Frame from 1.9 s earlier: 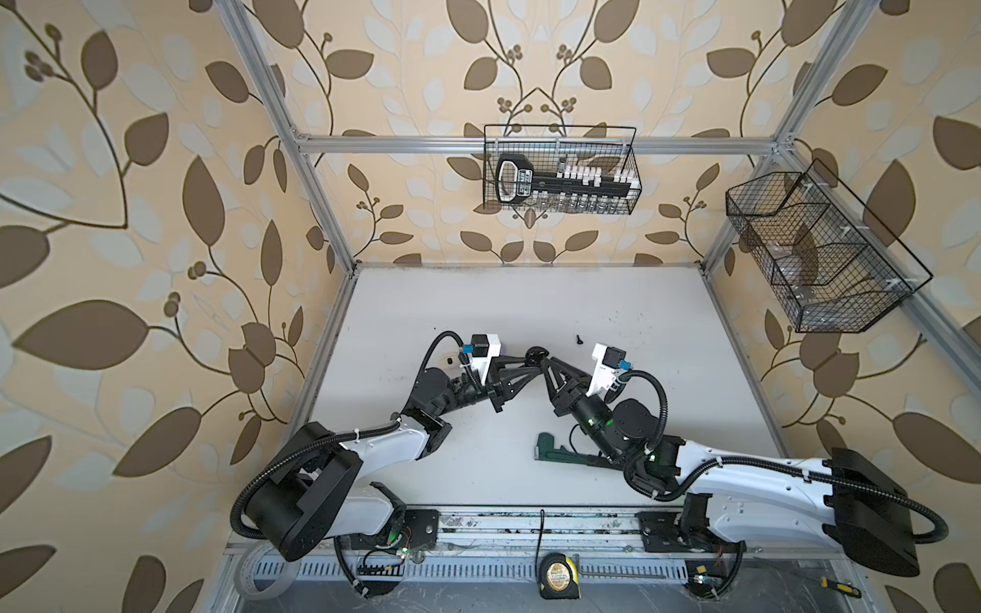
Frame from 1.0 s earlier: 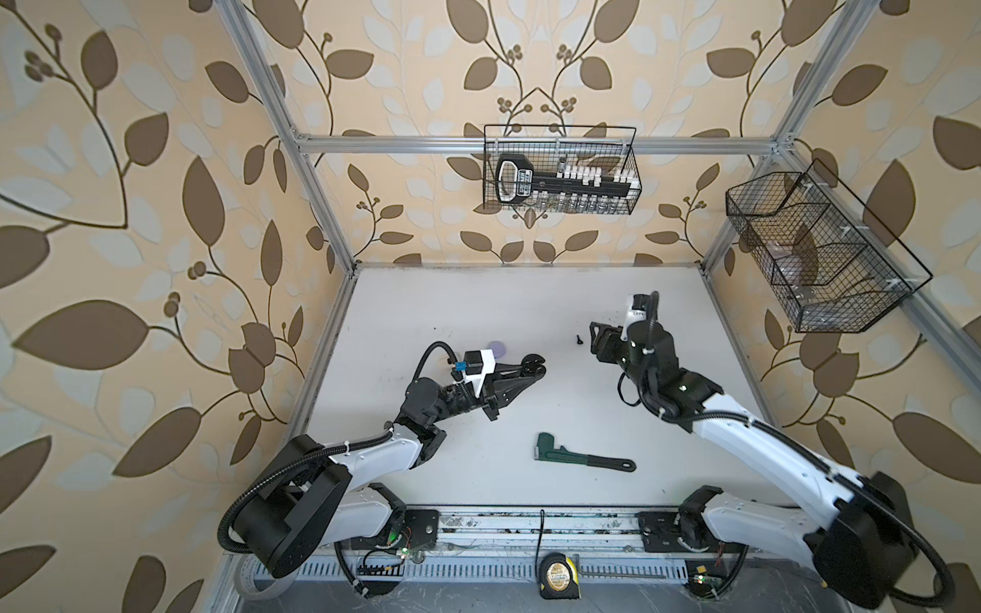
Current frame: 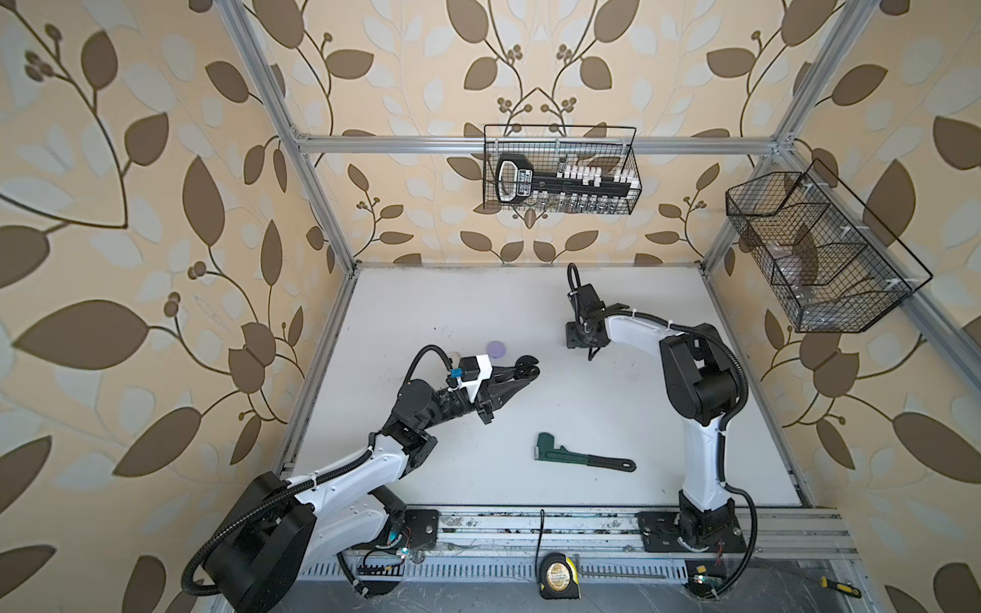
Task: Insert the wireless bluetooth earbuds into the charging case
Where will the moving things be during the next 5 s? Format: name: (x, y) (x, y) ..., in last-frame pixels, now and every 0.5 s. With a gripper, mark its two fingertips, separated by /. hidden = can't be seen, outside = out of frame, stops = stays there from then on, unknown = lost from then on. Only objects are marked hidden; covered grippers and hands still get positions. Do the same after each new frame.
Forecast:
robot's right gripper: (571, 340)/(590, 339) (571, 339)/(579, 339) (565, 363)/(568, 362) (551, 381)/(565, 377) (561, 384)/(575, 380) (570, 382)/(585, 380) (557, 370)/(575, 367) (550, 380)/(565, 377) (552, 377)/(562, 375) (553, 376)/(560, 375) (563, 377)/(568, 377)

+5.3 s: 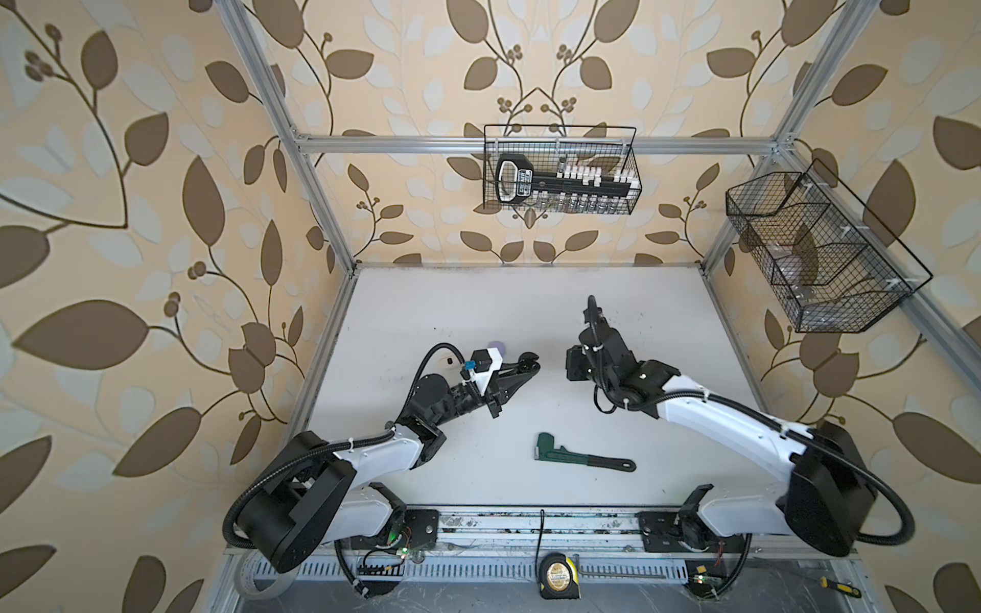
small black earbud: hidden (550, 343) hidden hidden hidden hidden hidden hidden (538, 374) (538, 374) hidden
robot's right gripper: (568, 353)/(574, 353) (558, 344)/(563, 344) (530, 346)/(535, 346) (524, 345)/(529, 344) (523, 344)/(528, 343) (522, 344)/(528, 343) (520, 345)/(529, 344) (549, 340)/(566, 337) (557, 348)/(571, 345) (539, 355)/(551, 350) (539, 360)/(549, 352)

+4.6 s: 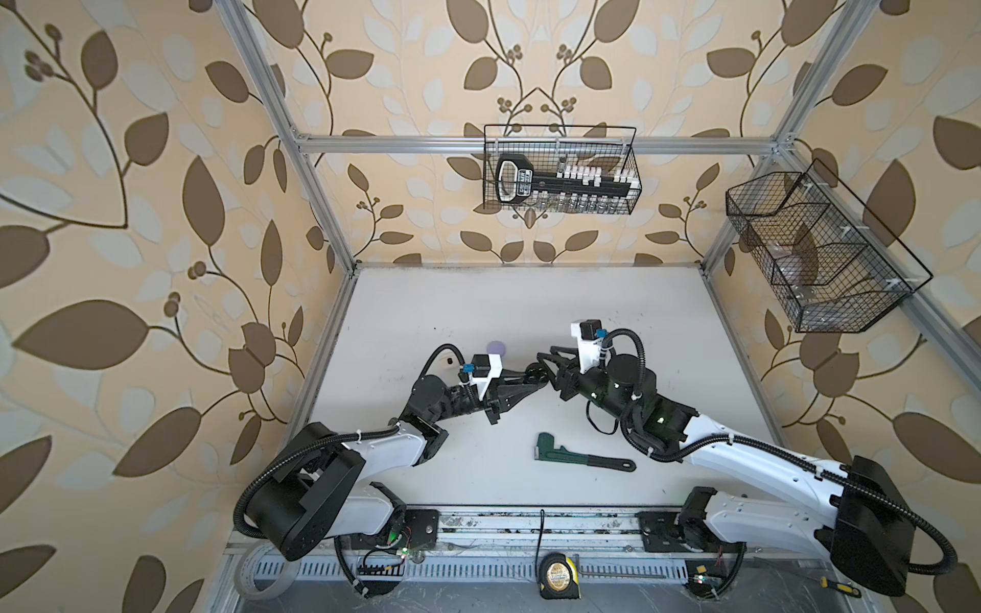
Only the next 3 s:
black round charging case: (537, 372) (538, 377) (538, 369) (539, 352) (544, 371) stops
robot's left gripper: (535, 377)/(537, 386) (534, 376)/(536, 386) (537, 379)/(539, 388) (540, 350)/(544, 355) (541, 376)/(547, 376) (532, 370)/(552, 371) (440, 336)/(477, 333)
robot's right gripper: (538, 356)/(549, 351) (540, 362)/(550, 354) (550, 373)/(558, 362) (621, 332)/(645, 332) (666, 304)/(713, 319) (678, 353)/(718, 371) (657, 356)/(697, 366)

